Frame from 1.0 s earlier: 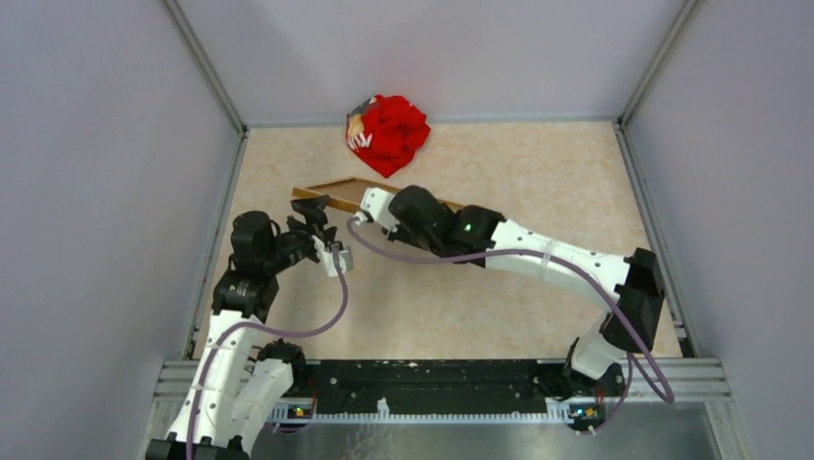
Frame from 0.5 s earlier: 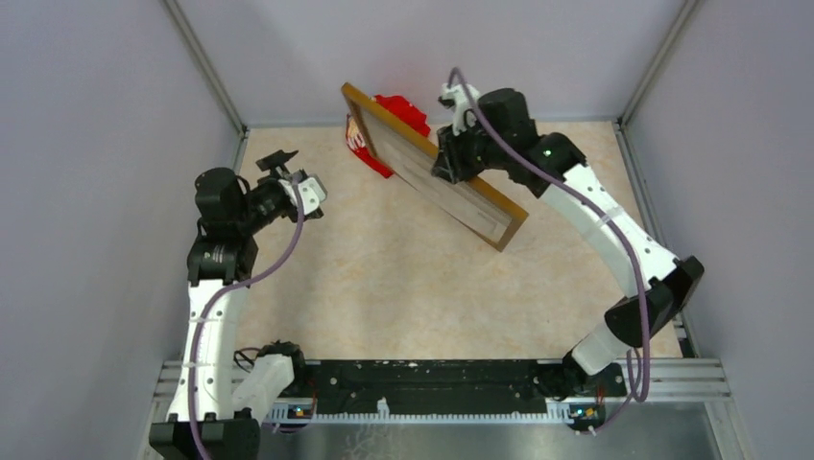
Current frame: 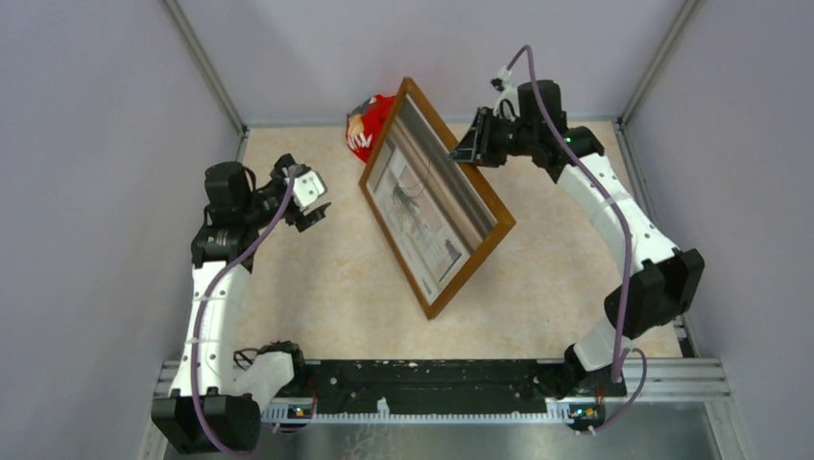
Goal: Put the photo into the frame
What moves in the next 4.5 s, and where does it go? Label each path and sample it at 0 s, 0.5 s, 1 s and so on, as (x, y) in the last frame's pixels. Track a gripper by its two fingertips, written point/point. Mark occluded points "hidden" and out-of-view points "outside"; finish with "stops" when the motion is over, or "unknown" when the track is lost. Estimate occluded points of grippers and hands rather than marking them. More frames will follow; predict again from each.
wooden picture frame with photo: (427, 200) (432, 218) (437, 236) (442, 254) (448, 262) stops
robot's left gripper: (310, 169)/(329, 202) (315, 183)/(333, 214) (318, 194)/(335, 223) (319, 203)/(335, 231) (320, 206)/(335, 234) (316, 206)/(336, 234) (314, 232)/(340, 242) (311, 226)/(339, 234) stops
robot's right gripper: (450, 156)/(457, 157) (469, 189)/(474, 192) (493, 237)/(496, 240) (495, 247)/(498, 249) (501, 253)/(511, 259) (513, 231)/(541, 244) (563, 228)/(598, 244) (569, 225)/(604, 241) (560, 221)/(596, 231) (559, 215)/(596, 226)

